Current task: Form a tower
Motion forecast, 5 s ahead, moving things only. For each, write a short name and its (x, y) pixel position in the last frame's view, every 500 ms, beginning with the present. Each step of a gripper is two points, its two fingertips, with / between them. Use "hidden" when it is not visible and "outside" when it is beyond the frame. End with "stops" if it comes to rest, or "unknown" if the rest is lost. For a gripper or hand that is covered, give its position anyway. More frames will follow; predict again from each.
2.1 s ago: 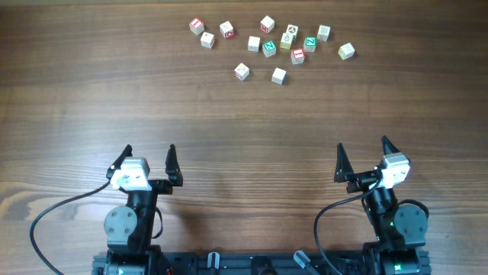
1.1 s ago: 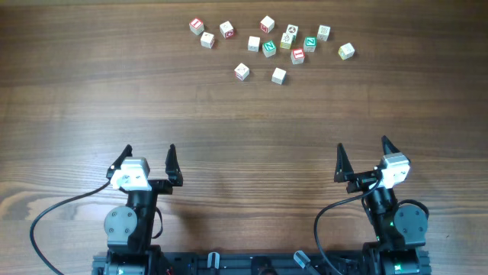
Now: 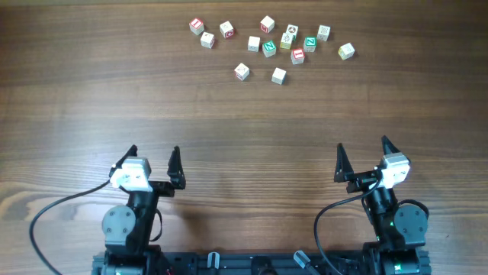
robot's left gripper: (128, 145)/(170, 146) (149, 104)/(190, 117) (180, 101)/(211, 111) (162, 73)/(199, 82) (152, 74)/(190, 74) (158, 79)/(197, 84) (219, 33)/(257, 45) (229, 53)/(251, 68) (233, 65)/(240, 70) (244, 83)/(254, 85) (242, 104)/(252, 103)

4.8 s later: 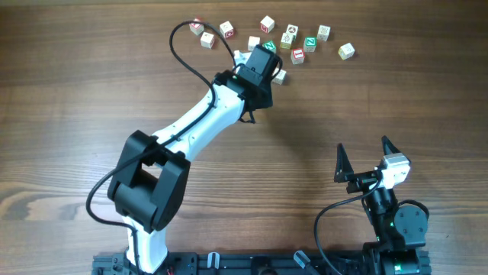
robot's left gripper: (246, 92)/(257, 91) (243, 105)/(253, 104) (240, 108)/(275, 105) (190, 109)/(233, 112) (128, 122)/(174, 114) (119, 126)/(166, 115) (104, 151)/(152, 138) (95, 163)/(144, 147) stops
robot's right gripper: (341, 145)/(381, 137) (341, 145)/(381, 137) (341, 145)/(382, 137) (341, 145)/(381, 137) (337, 146)/(349, 147) (323, 138)/(338, 152) (320, 117)/(343, 135) (327, 96)/(353, 114) (291, 35)/(326, 48) (268, 65)/(295, 74) (279, 82)/(288, 84)

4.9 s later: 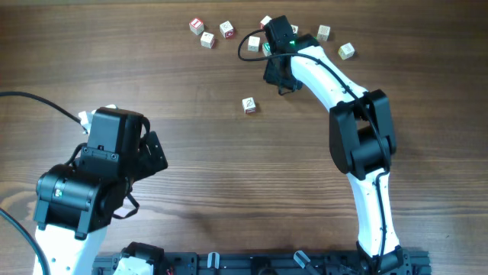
robot's right gripper: (277, 79)/(288, 81) (242, 84)/(254, 83) (243, 100)/(258, 97) (192, 92)/(219, 80) (201, 86)/(209, 82) (247, 88)/(257, 89) (251, 100)/(260, 102) (251, 105)/(261, 107) (235, 106)/(268, 107) (244, 114)/(264, 112) (255, 109)/(264, 109)

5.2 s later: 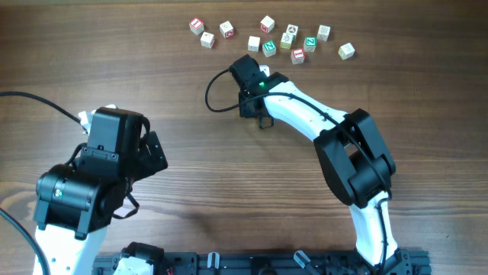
robot's right gripper: (253, 108)/(262, 107) (249, 108)/(265, 106) (251, 106)/(261, 105) (251, 106)/(261, 105) (252, 111)/(263, 110) (254, 112)/(263, 111) (249, 115)/(269, 112) (255, 115)/(264, 115) (245, 116)/(268, 116) (235, 106)/(269, 103) (242, 106)/(264, 103)

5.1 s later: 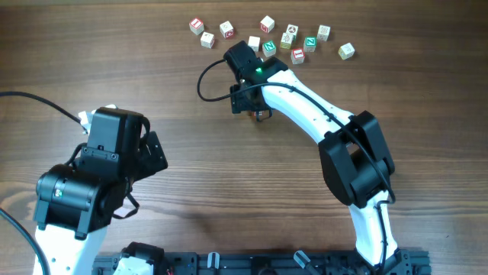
block with green letter Z: (269, 49) (269, 49) (269, 49) hidden hidden (300, 67) (303, 87) hidden hidden hidden hidden
robot's right gripper: (240, 105)/(264, 101) (235, 101)/(267, 98) (253, 23)/(286, 24) (253, 50)/(273, 46) (267, 52)/(276, 50) (295, 66)/(306, 66) (299, 84)/(310, 87) (331, 93)/(344, 97) (320, 141)/(333, 144) (289, 107)/(301, 109) (252, 81)/(263, 81)

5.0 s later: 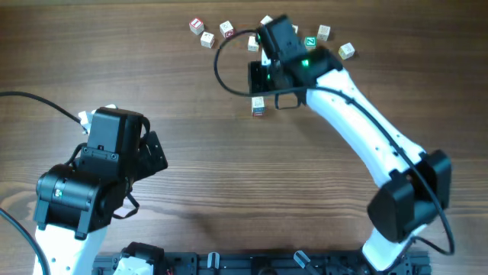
robot's right gripper: (252, 81)/(263, 81) (254, 92)/(264, 91) (253, 91)/(263, 90) (254, 99)/(264, 99) (255, 100)/(265, 99) (254, 101)/(264, 100) (254, 101)/(264, 100) (254, 101)/(264, 100) (253, 102)/(265, 101) (253, 102)/(265, 101) (243, 103)/(272, 99)

